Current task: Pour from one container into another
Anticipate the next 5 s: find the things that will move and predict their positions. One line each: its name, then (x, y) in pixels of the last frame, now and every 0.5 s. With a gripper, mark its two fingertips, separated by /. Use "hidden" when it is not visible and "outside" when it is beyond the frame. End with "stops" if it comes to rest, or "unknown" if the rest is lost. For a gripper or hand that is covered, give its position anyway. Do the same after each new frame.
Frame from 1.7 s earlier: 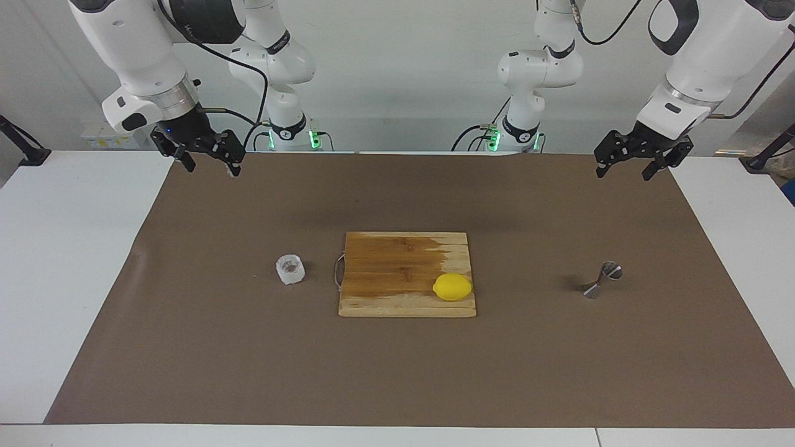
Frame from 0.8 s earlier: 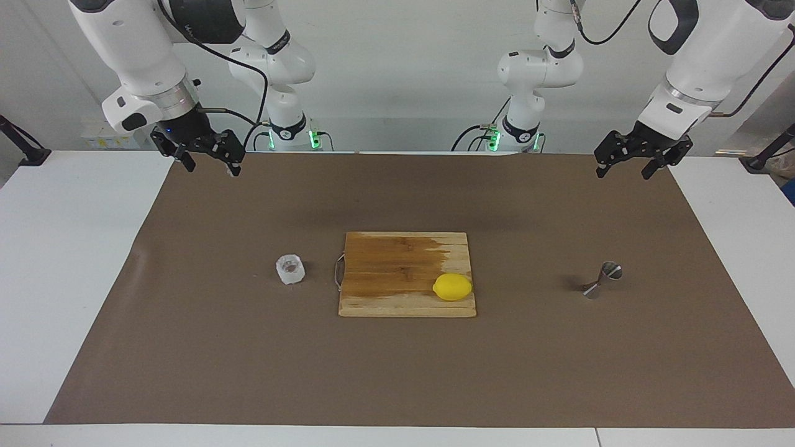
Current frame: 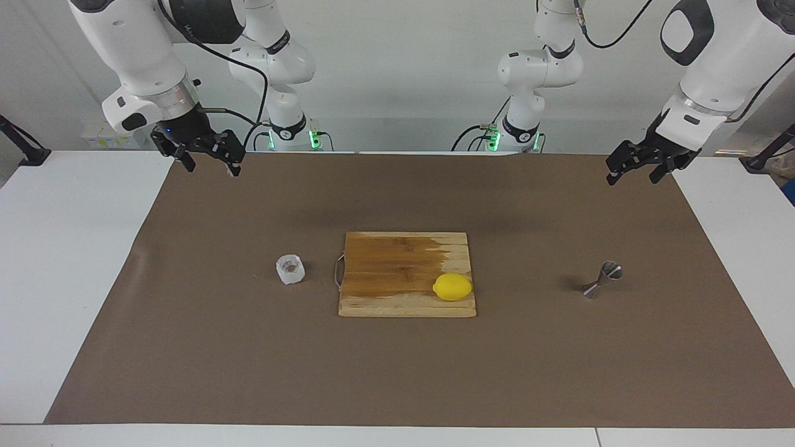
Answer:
robot's left gripper: (613, 181)/(653, 179) (621, 206)/(651, 196) (630, 243)/(644, 222) (635, 281)/(638, 251) (650, 302)/(639, 267) (650, 310)/(632, 276) (632, 301)/(611, 269) (619, 297)/(596, 267) (619, 299)/(594, 270) (612, 297)/(595, 279) (607, 293)/(600, 286)

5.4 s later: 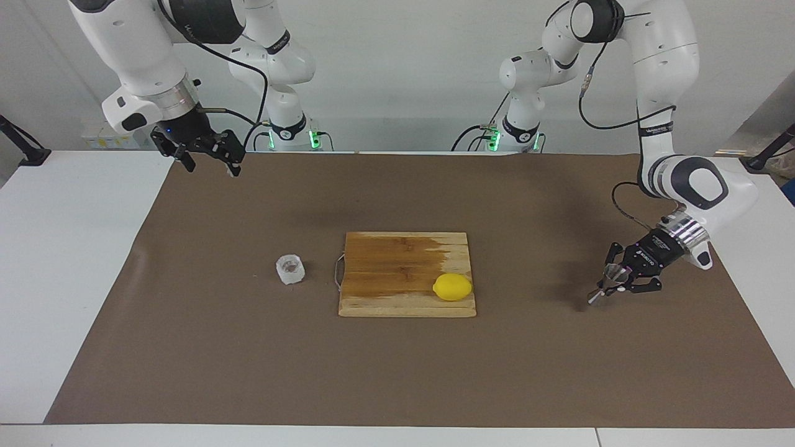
metal jigger: (605, 284) (558, 274) (498, 256) (442, 240) (415, 243) (413, 250) (412, 254) stops
robot's left gripper: (608, 295)/(601, 287) (562, 287)/(556, 279) (491, 263)/(489, 255) (440, 248)/(439, 241) (409, 250)/(408, 242) (412, 260)/(411, 252) (414, 266)/(411, 259) (409, 265)/(407, 258) (409, 267)/(405, 258) (421, 277)/(410, 248) (429, 271)/(422, 245)

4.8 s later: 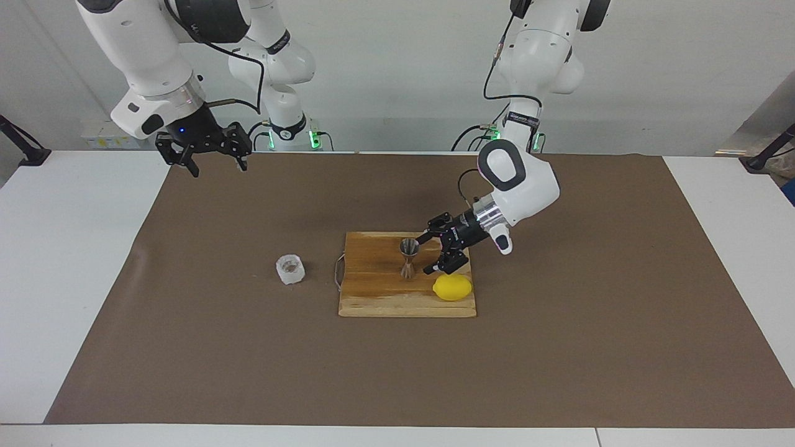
small clear glass: (291, 268) (291, 268) (291, 268) (291, 268) (291, 268) (291, 268) (292, 266) (304, 261) (323, 254) (345, 253) (369, 242)
robot's left gripper: (426, 272)/(418, 245) (443, 269)/(441, 247) (463, 268)/(473, 255) (481, 262)/(500, 258) (513, 246)/(542, 247) (552, 218)/(588, 221) (609, 203)/(649, 207) (626, 191)/(669, 196) (620, 184)/(664, 190) (606, 184)/(649, 190) (606, 184)/(649, 190)
robot's right gripper: (199, 173)/(244, 167) (189, 200)/(228, 175) (227, 247)/(245, 213) (268, 278)/(276, 246) (283, 282)/(289, 252) (292, 282)/(296, 253) (300, 278)/(301, 262) (309, 275)/(313, 258) (332, 266)/(337, 248) (350, 270)/(355, 252) (371, 258)/(374, 241)

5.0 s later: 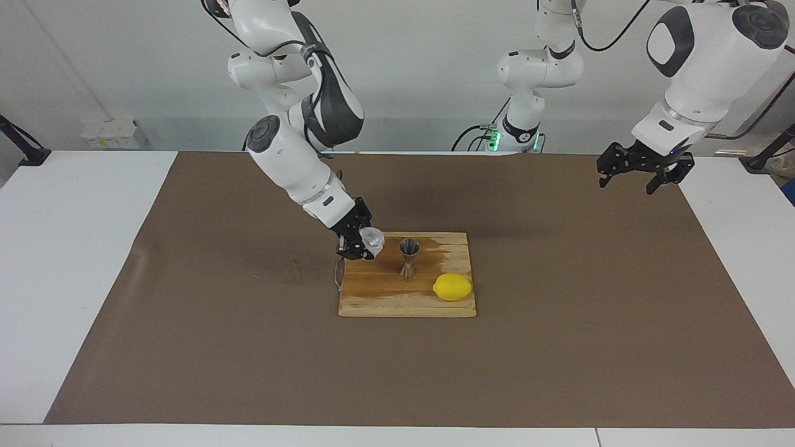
small clear glass: (369, 242) (378, 239) (385, 240) (386, 242) (389, 242) (396, 240) (361, 246) (306, 258) (287, 266) stops
robot's right gripper: (371, 258)/(375, 241) (383, 252)/(383, 237) (388, 252)/(386, 239) (391, 254)/(389, 241) (393, 257)/(390, 244) (404, 253)/(402, 240) (366, 261)/(368, 245) (303, 271)/(309, 255) (293, 280)/(299, 263) (282, 275)/(291, 245) (267, 253)/(285, 222)

